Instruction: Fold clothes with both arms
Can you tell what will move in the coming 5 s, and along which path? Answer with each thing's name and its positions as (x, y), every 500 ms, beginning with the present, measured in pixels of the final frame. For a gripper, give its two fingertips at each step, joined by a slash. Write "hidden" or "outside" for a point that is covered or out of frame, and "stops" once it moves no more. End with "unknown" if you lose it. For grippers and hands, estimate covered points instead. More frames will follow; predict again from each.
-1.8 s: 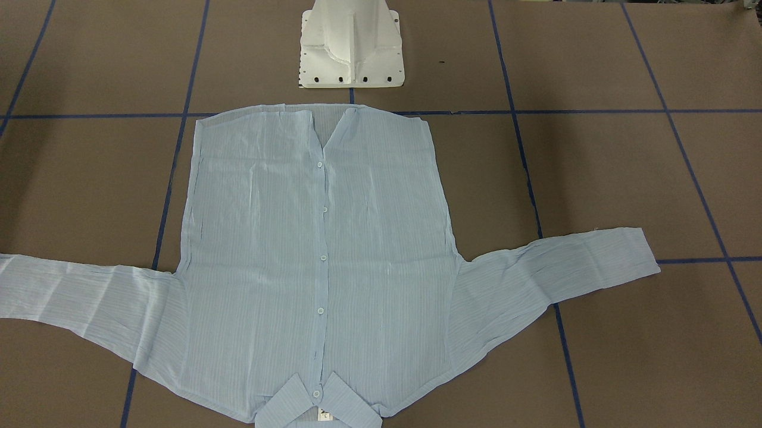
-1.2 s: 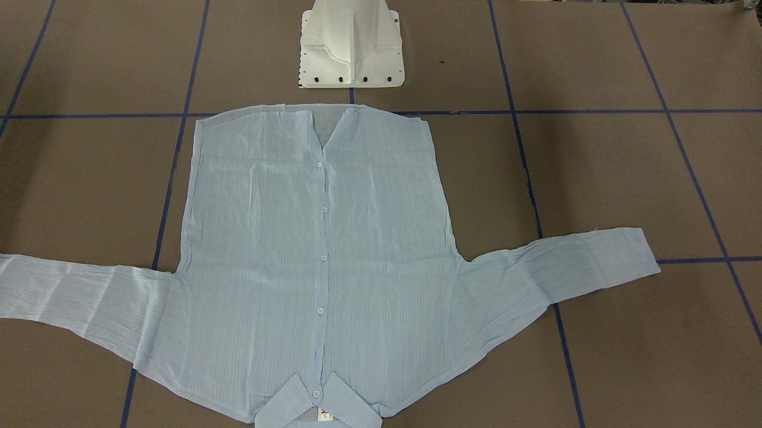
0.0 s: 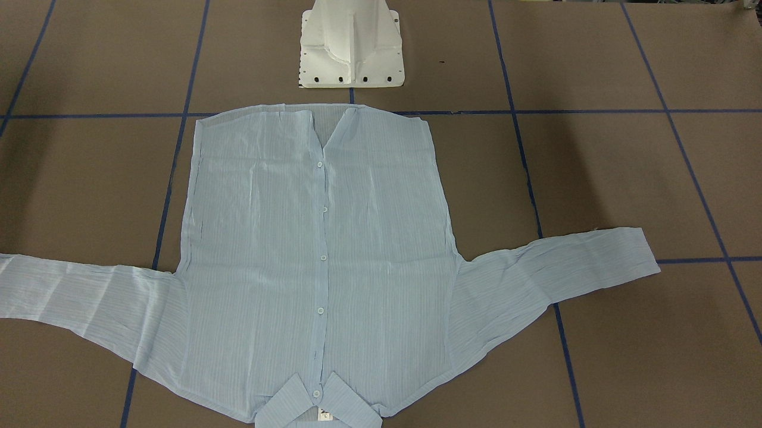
light blue button-up shirt: (317, 272) (317, 272) (317, 272) (317, 272) (317, 272) (317, 272) (317, 272) (318, 272) (322, 272) (328, 272) (337, 271)
robot's right gripper: outside outside outside outside outside outside outside outside (15, 276)/(14, 276) (173, 278)/(172, 278) (314, 285)/(313, 285)

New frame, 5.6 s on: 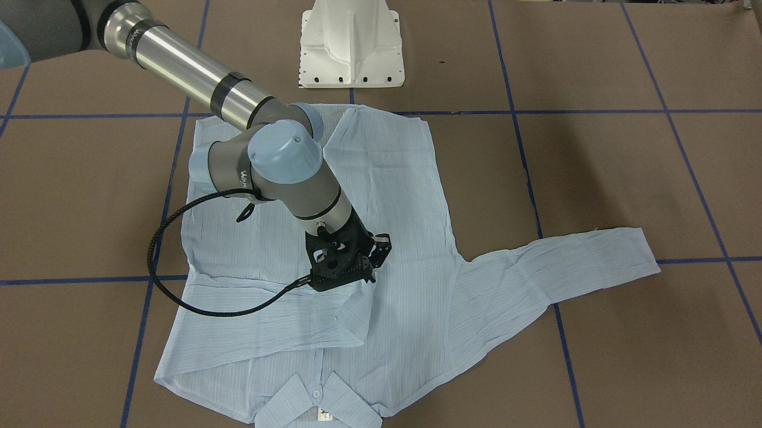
robot's left gripper: outside outside outside outside/(725, 238) (702, 238)/(667, 238) (654, 225)/(622, 229) (652, 228)/(625, 233) (649, 230)/(625, 235) (645, 232)/(625, 236) (638, 234)/(630, 235) (627, 233)/(627, 233)
robot's right gripper: (372, 281)/(371, 281) (406, 277)/(391, 282) (436, 264)/(393, 277) (403, 257)/(356, 268) (335, 261)/(285, 270) (267, 255)/(212, 267) (230, 250)/(176, 263) (224, 251)/(170, 263) (224, 251)/(169, 263) (222, 252)/(168, 263) (211, 250)/(156, 261)

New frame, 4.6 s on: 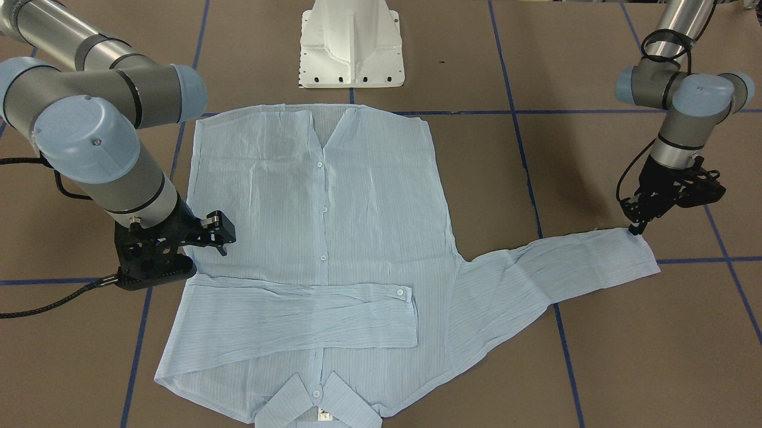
light blue button-up shirt: (346, 270) (341, 270) (336, 270) (329, 269) (323, 268) stops
robot's left gripper: (635, 234)/(632, 235) (618, 233)/(618, 233) (551, 242)/(551, 242) (474, 238)/(474, 238) (407, 264)/(406, 264) (371, 275)/(371, 275) (350, 270)/(350, 271) (317, 276)/(317, 276) (284, 267)/(283, 267) (261, 244)/(234, 247) (291, 228)/(248, 229)
robot's right gripper: (222, 252)/(167, 263) (199, 247)/(144, 257) (135, 234)/(80, 246) (80, 220)/(24, 233) (64, 214)/(8, 228) (62, 213)/(6, 227) (61, 213)/(5, 226) (59, 213)/(3, 226) (58, 214)/(3, 227) (61, 215)/(6, 229) (69, 218)/(14, 231)

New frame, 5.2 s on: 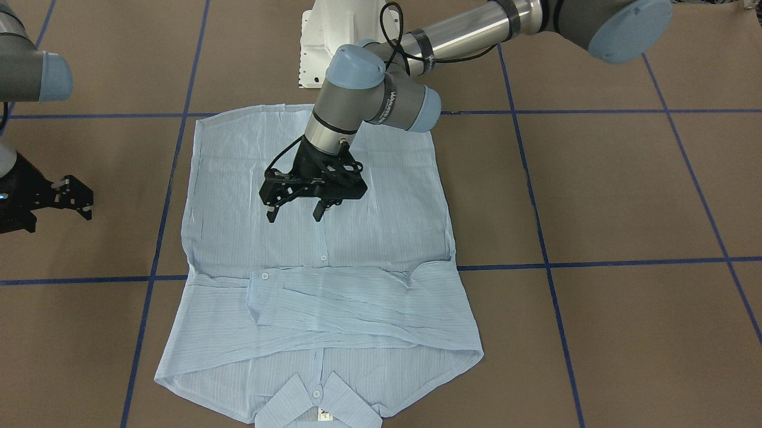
robot's left gripper: (312, 221)/(270, 221) (400, 184)/(360, 180) (436, 171)/(397, 165) (441, 170)/(403, 164) (441, 170)/(402, 164) (441, 170)/(402, 164) (442, 170)/(404, 165) (442, 171)/(404, 165) (443, 172)/(405, 166) (448, 173)/(410, 168) (455, 163)/(418, 160)
robot's right gripper: (86, 217)/(34, 228) (130, 182)/(85, 191) (198, 149)/(157, 153) (222, 129)/(184, 132) (220, 125)/(184, 128) (215, 127)/(187, 129) (213, 127)/(191, 129) (211, 127)/(190, 128) (206, 127)/(195, 128) (203, 124)/(203, 124) (205, 123)/(204, 124)

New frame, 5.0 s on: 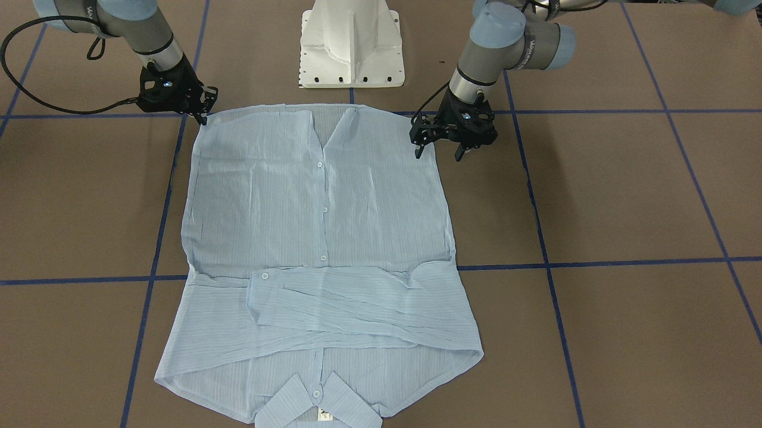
robot's left gripper: (454, 161)/(418, 158) (446, 145)/(413, 144) (442, 136)/(415, 137) (439, 128)/(412, 129) (438, 128)/(413, 129) (434, 129)/(417, 130) (432, 130)/(418, 130) (430, 128)/(416, 129) (429, 127)/(415, 128) (422, 127)/(421, 127) (419, 120)/(419, 120)

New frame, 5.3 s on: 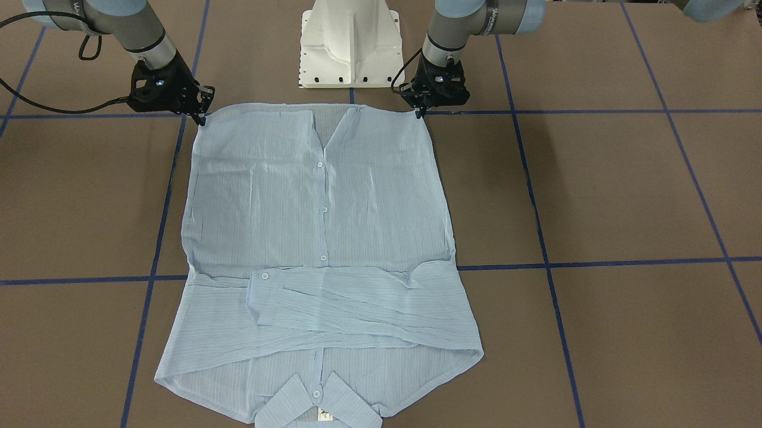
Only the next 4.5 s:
light blue button-up shirt: (318, 267) (318, 266) (318, 264) (318, 264) (318, 264) (317, 265) (317, 272) (318, 278) (318, 288) (319, 298)
robot's left gripper: (417, 110)/(417, 110) (417, 108)/(417, 108) (418, 111)/(418, 111) (421, 113)/(421, 113) (422, 112)/(422, 112) (423, 113)/(423, 113) (432, 125)/(431, 125) (433, 133)/(433, 133) (434, 144)/(434, 144) (436, 181)/(436, 181)
robot's right gripper: (200, 122)/(200, 122) (193, 123)/(192, 123) (188, 123)/(188, 123) (183, 126)/(183, 126) (177, 127)/(177, 127) (169, 126)/(169, 126) (170, 130)/(170, 130) (170, 137)/(170, 137) (170, 171)/(170, 171) (155, 233)/(155, 233)

